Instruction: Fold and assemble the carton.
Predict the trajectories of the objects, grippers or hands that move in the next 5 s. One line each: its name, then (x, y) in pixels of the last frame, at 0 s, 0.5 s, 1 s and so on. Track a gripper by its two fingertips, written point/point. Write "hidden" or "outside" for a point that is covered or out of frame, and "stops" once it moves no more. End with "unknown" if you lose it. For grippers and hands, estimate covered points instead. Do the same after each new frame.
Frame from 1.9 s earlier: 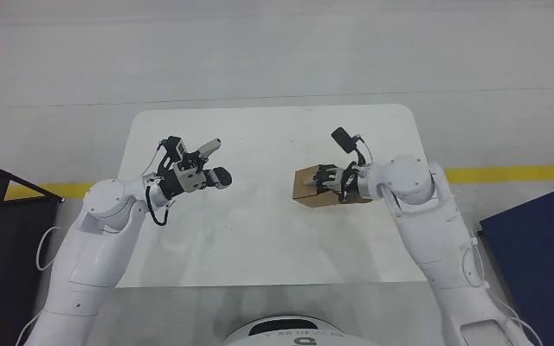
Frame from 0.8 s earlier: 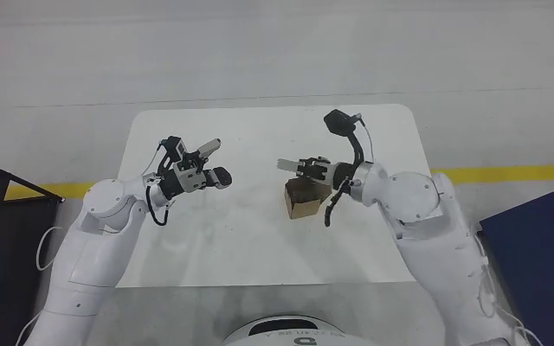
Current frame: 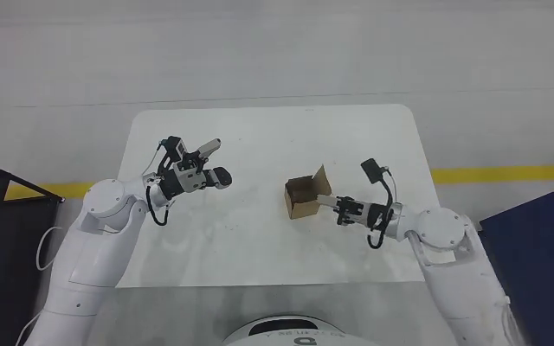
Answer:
brown cardboard carton: (306, 195) (306, 188) (289, 179) (280, 176) (280, 176) (280, 176) (279, 176) (274, 176) (276, 179) (287, 187) (288, 189)
left gripper: (218, 142)/(229, 180) (218, 142)/(229, 180) (218, 142)/(229, 180) (218, 142)/(229, 180) (206, 136)/(220, 171) (213, 147)/(224, 179) (218, 153)/(227, 184) (223, 155)/(229, 186) (224, 155)/(230, 185) (230, 160)/(233, 189) (256, 178)/(247, 194)
right gripper: (318, 199)/(335, 218) (308, 178)/(321, 199) (287, 163)/(302, 180) (295, 155)/(302, 175) (303, 166)/(308, 186) (291, 174)/(298, 189) (279, 179)/(289, 191) (275, 182)/(285, 188) (282, 187)/(291, 185) (291, 195)/(298, 196) (297, 186)/(306, 195)

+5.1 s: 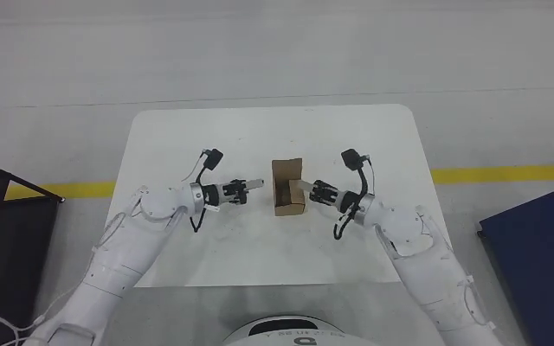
brown cardboard carton: (288, 189) (288, 189) (282, 190) (278, 190) (281, 189) (284, 188) (286, 186) (283, 184) stops
left gripper: (262, 183)/(250, 195) (276, 187)/(264, 195) (277, 188)/(266, 195) (277, 187)/(267, 192) (276, 176)/(265, 183) (275, 166)/(264, 175) (275, 159)/(262, 169) (276, 164)/(263, 172) (278, 169)/(264, 176) (279, 174)/(267, 180) (281, 177)/(270, 182)
right gripper: (298, 183)/(308, 195) (293, 188)/(303, 198) (288, 191)/(297, 200) (284, 194)/(293, 203) (284, 201)/(294, 208) (285, 208)/(295, 213) (285, 211)/(297, 214) (289, 196)/(300, 200) (292, 182)/(304, 187) (300, 172)/(312, 178) (301, 175)/(314, 182)

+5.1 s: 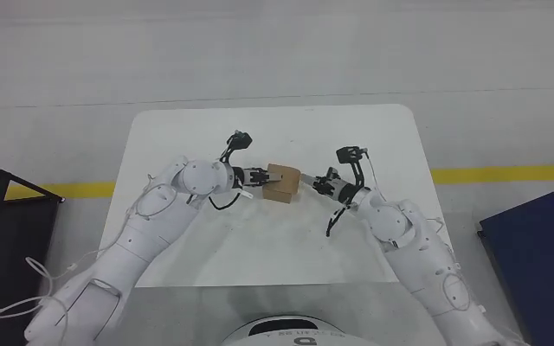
left gripper: (281, 177)/(270, 183) (283, 178)/(271, 184) (283, 178)/(271, 184) (283, 178)/(271, 184) (283, 179)/(271, 185) (284, 180)/(272, 185) (282, 176)/(270, 182) (274, 164)/(262, 174) (253, 165)/(242, 175) (252, 171)/(242, 180) (260, 176)/(249, 184)
right gripper: (300, 176)/(313, 183) (296, 180)/(308, 186) (292, 182)/(304, 188) (289, 184)/(301, 188) (289, 184)/(301, 188) (290, 185)/(302, 188) (291, 183)/(304, 187) (292, 176)/(307, 183) (277, 179)/(294, 180) (267, 178)/(286, 176) (265, 175)/(283, 172)

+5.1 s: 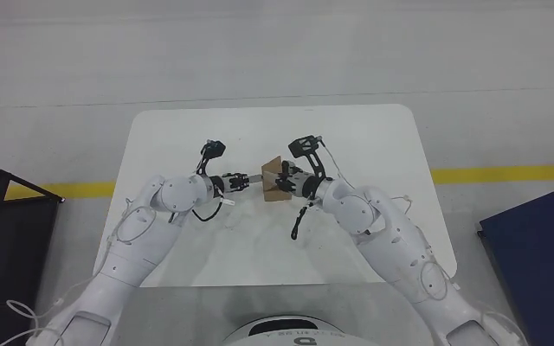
brown cardboard carton: (277, 181) (276, 181) (279, 186) (280, 186) stops
left gripper: (261, 177)/(251, 185) (261, 178)/(251, 185) (264, 181)/(254, 188) (265, 176)/(255, 183) (267, 176)/(257, 183) (268, 174)/(257, 182) (271, 183)/(260, 189) (275, 188)/(264, 194) (274, 186)/(263, 192) stops
right gripper: (264, 175)/(282, 171) (274, 172)/(285, 172) (267, 183)/(283, 182) (300, 173)/(313, 178) (292, 177)/(297, 189) (297, 183)/(302, 196) (302, 178)/(307, 190) (298, 179)/(303, 190) (299, 177)/(304, 188) (299, 176)/(305, 186) (296, 180)/(303, 189)

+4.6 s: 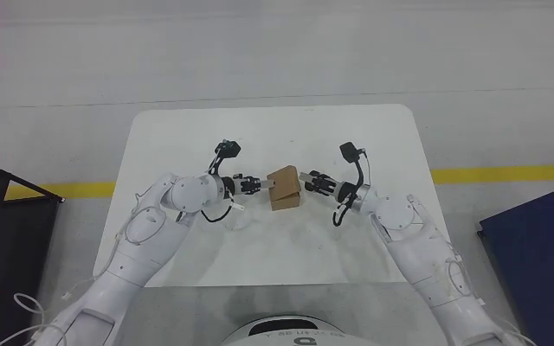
left gripper: (274, 183)/(262, 190) (274, 183)/(262, 190) (274, 184)/(262, 190) (274, 184)/(263, 190) (274, 184)/(263, 190) (274, 184)/(263, 190) (276, 180)/(265, 187) (227, 153)/(217, 168) (207, 143)/(198, 161) stops
right gripper: (299, 176)/(306, 186) (295, 181)/(303, 190) (292, 184)/(301, 192) (293, 181)/(302, 190) (293, 179)/(301, 188) (293, 177)/(300, 186) (295, 175)/(301, 183) (281, 178)/(286, 178) (275, 179)/(279, 176) (276, 178)/(280, 175) (285, 186)/(289, 183)

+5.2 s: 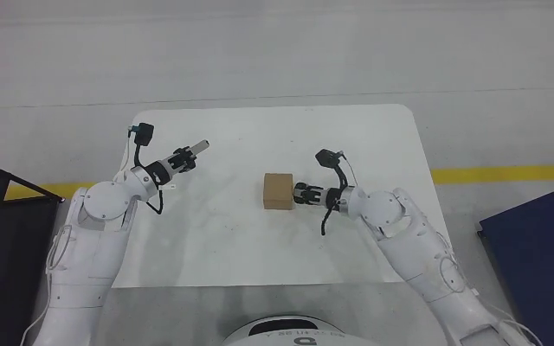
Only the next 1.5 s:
right gripper: (291, 192)/(295, 189) (294, 183)/(302, 185) (298, 173)/(309, 180) (300, 166)/(314, 176)

